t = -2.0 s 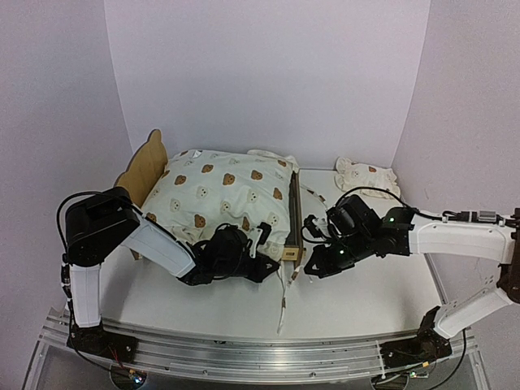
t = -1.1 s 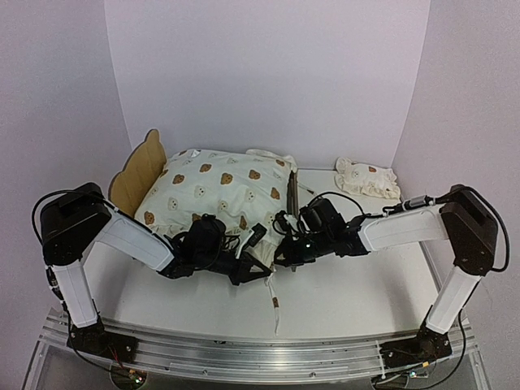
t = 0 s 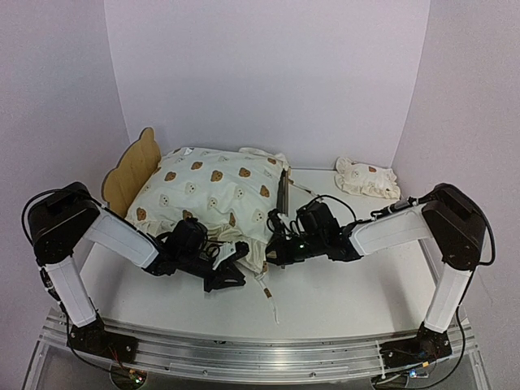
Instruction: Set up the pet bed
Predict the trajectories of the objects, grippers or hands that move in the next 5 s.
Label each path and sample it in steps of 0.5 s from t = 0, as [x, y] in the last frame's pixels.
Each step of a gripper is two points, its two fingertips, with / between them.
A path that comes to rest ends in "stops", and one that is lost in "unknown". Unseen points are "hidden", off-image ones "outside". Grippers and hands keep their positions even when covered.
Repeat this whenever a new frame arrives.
robot's left gripper: [244, 277]/[244, 283] [254, 265]/[256, 273] [257, 258]/[258, 267] [259, 256]/[259, 269] [262, 260]/[261, 269] [261, 267]/[261, 267] [255, 262]/[255, 262] [253, 262]/[253, 262] [253, 258]/[253, 258] [244, 273]/[244, 273] [242, 285]/[242, 285]
robot's right gripper: [261, 258]/[261, 258] [266, 271]/[266, 271] [264, 271]/[264, 271] [263, 272]/[263, 272] [263, 271]/[263, 271] [263, 270]/[264, 270] [263, 290]/[277, 281] [262, 312]/[277, 300] [299, 286]/[299, 286] [326, 216]/[326, 216] [291, 194]/[291, 194]

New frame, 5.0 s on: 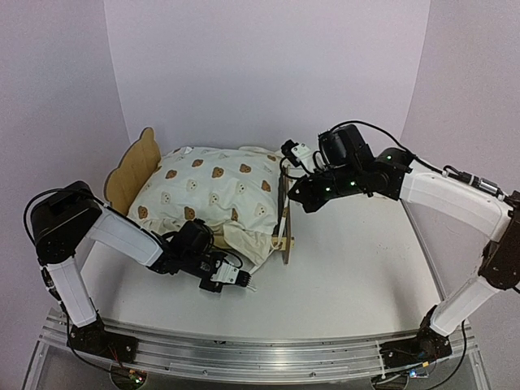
wooden pet bed frame: [198, 201] [201, 201] [201, 201] [201, 201] [201, 201] [201, 201] [211, 201] [257, 207] stops
large bear-print cushion with ties: [209, 198] [212, 198] [212, 198] [212, 198] [212, 198] [212, 198] [219, 198] [262, 208] [265, 209] stops
robot's left gripper: [242, 283]/[242, 283] [237, 300]/[237, 300] [236, 301]/[236, 301] [250, 295]/[239, 313] [233, 254]/[230, 279] [147, 165]/[165, 177] [104, 161]/[128, 164] [133, 164]/[153, 173] [128, 200]/[147, 193] [133, 229]/[149, 218] [135, 227]/[150, 217]
robot's right gripper: [291, 194]/[291, 194] [322, 198]/[323, 198] [326, 204]/[326, 204] [315, 282]/[318, 281] [311, 278]/[330, 273] [278, 206]/[296, 205] [295, 207]/[301, 207] [344, 215]/[356, 214] [331, 158]/[353, 155] [191, 251]/[210, 240] [191, 241]/[195, 239]

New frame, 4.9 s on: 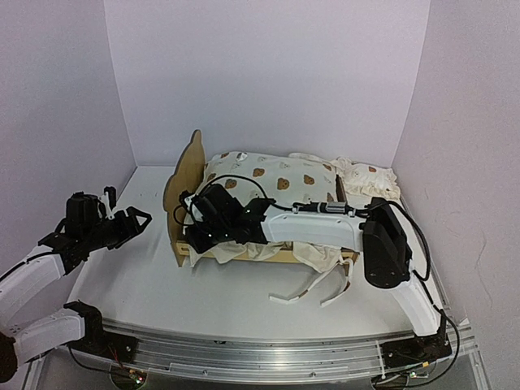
large bear-print cushion with ties: [265, 209] [272, 207] [276, 206] stops
robot's left gripper: [134, 228]/[150, 217] [141, 207]/[151, 212] [193, 197]/[198, 210] [218, 210]/[222, 221] [225, 219]/[228, 229] [229, 220]/[230, 222] [225, 213]/[225, 213] [223, 218]/[223, 218] [221, 223]/[221, 223] [221, 234]/[221, 234] [221, 229]/[221, 229]
robot's right gripper: [187, 240]/[198, 233] [200, 207]/[200, 207] [223, 182]/[223, 182] [245, 175]/[246, 175] [243, 172]/[243, 172] [242, 173]/[243, 173] [247, 171]/[247, 171] [246, 170]/[246, 170] [245, 173]/[245, 173] [241, 175]/[241, 175] [239, 180]/[239, 180]

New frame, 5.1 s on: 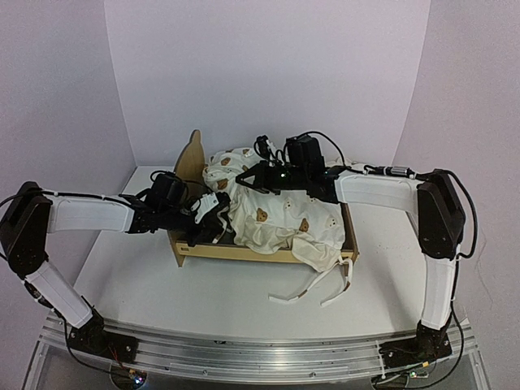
robot's left gripper: [222, 231]/[222, 231] [230, 230]/[230, 230] [225, 241]/[225, 241] [222, 239]/[222, 239] [217, 237]/[221, 249] [218, 221]/[223, 230] [226, 222]/[226, 222] [225, 225]/[225, 225] [220, 224]/[220, 224] stops
robot's right gripper: [239, 180]/[239, 180] [239, 179]/[240, 180] [240, 181]/[240, 181] [237, 187]/[237, 187] [239, 192]/[239, 192] [238, 193]/[238, 193] [239, 194]/[239, 194] [242, 200]/[251, 198] [220, 249]/[223, 247] [220, 236]/[225, 235] [219, 235]/[219, 235]

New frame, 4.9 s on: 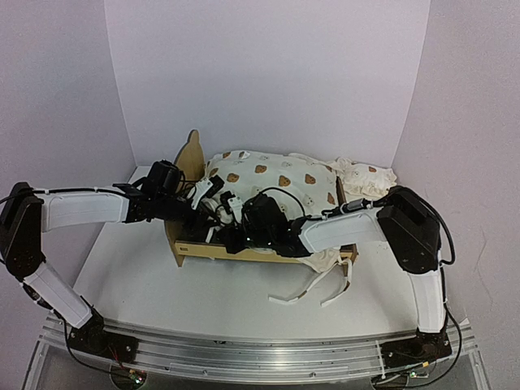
robot's left gripper: [219, 222]/[219, 222] [220, 226]/[220, 226] [220, 233]/[220, 233] [205, 225]/[214, 238] [202, 214]/[211, 233] [198, 219]/[206, 239] [197, 221]/[205, 242] [196, 223]/[204, 243] [193, 218]/[201, 242] [185, 239]/[189, 252] [185, 251]/[188, 266]
robot's right gripper: [219, 235]/[219, 234] [222, 240]/[222, 240] [225, 249]/[226, 249] [216, 249]/[216, 249] [221, 236]/[222, 236] [223, 260]/[226, 260] [206, 228]/[219, 224] [199, 230]/[206, 228] [206, 203]/[207, 203] [204, 210]/[204, 210] [201, 227]/[216, 223]

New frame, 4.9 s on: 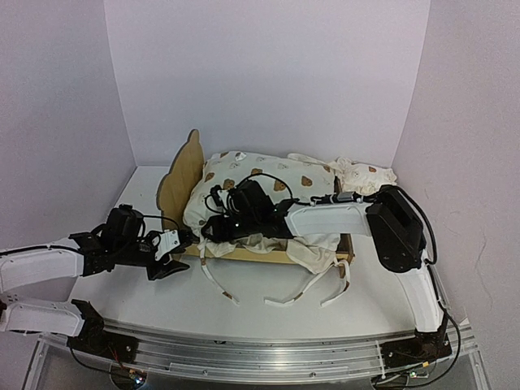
wooden pet bed frame: [255, 207] [255, 207] [255, 207] [255, 207] [257, 207] [262, 204] [270, 204] [273, 204] [275, 204] [274, 207] [269, 217]
large bear-print cushion with ties: [263, 209] [263, 209] [263, 209] [263, 209] [264, 209] [272, 207] [283, 205] [287, 203] [288, 203] [287, 206] [281, 218]
robot's left gripper: [184, 251]/[187, 267] [184, 250]/[188, 263] [176, 245]/[183, 256] [173, 245]/[180, 254] [176, 243]/[182, 249] [178, 242]/[183, 245] [181, 233]/[190, 237] [190, 222]/[199, 227] [198, 209]/[204, 212] [200, 218]/[200, 218] [198, 255]/[198, 255]
robot's right gripper: [204, 232]/[214, 230] [209, 220]/[222, 210] [202, 259]/[209, 241] [203, 254]/[208, 240] [205, 251]/[206, 248] [206, 234]/[207, 232] [205, 217]/[208, 215] [204, 205]/[207, 204] [204, 203]/[207, 202] [205, 209]/[208, 207] [205, 230]/[207, 228]

